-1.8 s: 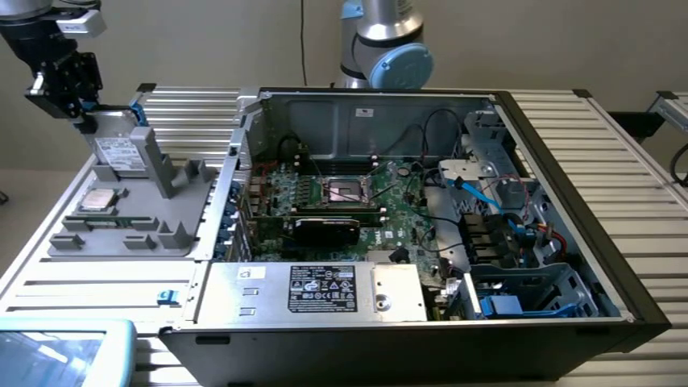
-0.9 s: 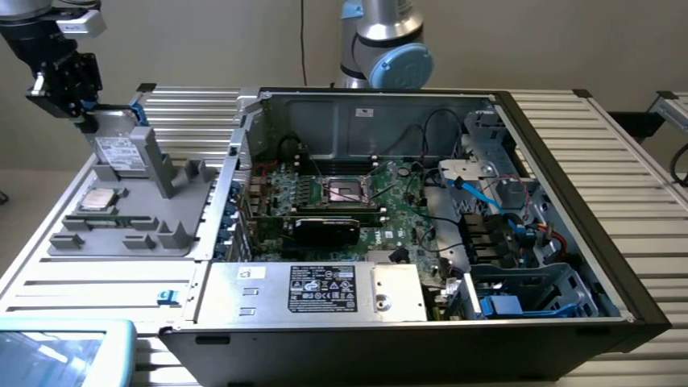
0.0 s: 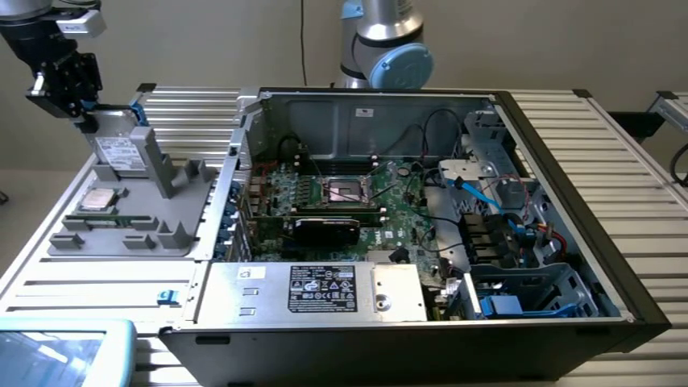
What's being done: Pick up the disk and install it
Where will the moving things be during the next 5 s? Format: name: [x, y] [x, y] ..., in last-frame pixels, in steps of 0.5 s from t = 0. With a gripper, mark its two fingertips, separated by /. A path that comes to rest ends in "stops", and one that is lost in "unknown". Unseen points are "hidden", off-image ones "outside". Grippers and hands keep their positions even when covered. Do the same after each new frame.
hard disk in blue caddy: [119, 142] [119, 140] [119, 139] [119, 137] [117, 132] [115, 127] [113, 123] [111, 118] [109, 107] [108, 95] [106, 83]
gripper: [94, 136]/[101, 126] [93, 135]/[101, 125] [93, 132]/[101, 122] [93, 130]/[100, 121] [92, 128]/[99, 118] [90, 125]/[98, 115] [87, 120]/[95, 110] [81, 111]/[90, 101] [75, 99]/[84, 89] [68, 85]/[78, 76] [63, 72]/[74, 63]

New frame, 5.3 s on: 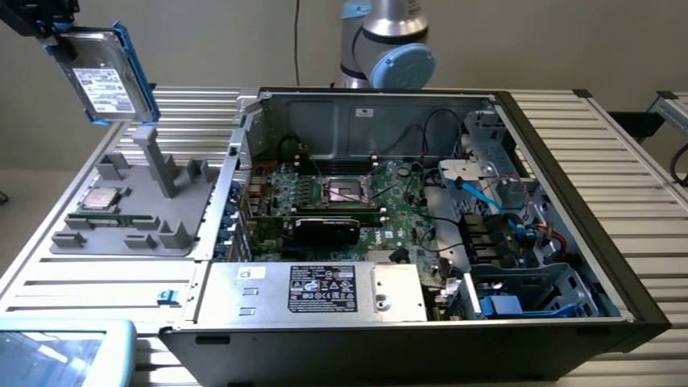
hard disk in blue caddy: [105, 76] [115, 67] [126, 60] [138, 54] [151, 51] [162, 51] [167, 51] [169, 51] [180, 52] [193, 52] [204, 54]
gripper: [69, 67]/[79, 57] [78, 57]/[87, 48] [89, 48]/[98, 39] [102, 41]/[111, 32] [116, 37]/[124, 28] [129, 36]/[137, 27] [136, 36]/[144, 28] [137, 36]/[145, 28] [145, 36]/[153, 28] [162, 37]/[169, 28] [175, 38]/[182, 30]

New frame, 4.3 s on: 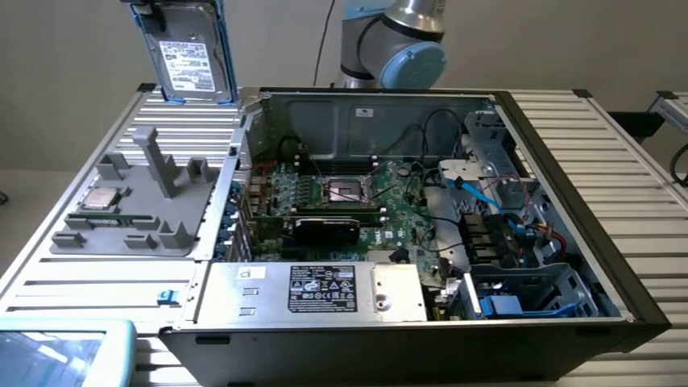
hard disk in blue caddy: [188, 52] [200, 53] [211, 55] [222, 57] [232, 59] [242, 60] [253, 62] [264, 66] [273, 70] [282, 74] [289, 80]
gripper: [155, 36]/[163, 28] [170, 37]/[177, 29] [182, 40]/[188, 31] [191, 42]/[197, 33] [200, 42]/[206, 33] [210, 44]/[216, 34] [222, 46]/[227, 37] [234, 50]/[239, 40] [243, 53]/[247, 43] [251, 58]/[255, 47] [259, 64]/[263, 52]

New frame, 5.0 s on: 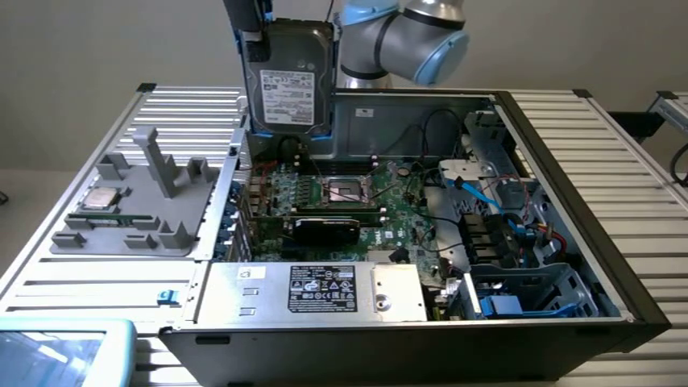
hard disk in blue caddy: [289, 80] [301, 84] [313, 89] [327, 95] [339, 102] [350, 109] [361, 117] [370, 125] [376, 132] stops
gripper: [259, 64]/[263, 52] [270, 69]/[273, 57] [283, 74]/[286, 61] [297, 79]/[299, 66] [309, 85]/[310, 72] [319, 93]/[321, 79] [330, 101]/[331, 86] [339, 110]/[339, 94] [344, 118]/[344, 101] [344, 118]/[344, 101] [345, 123]/[345, 106]

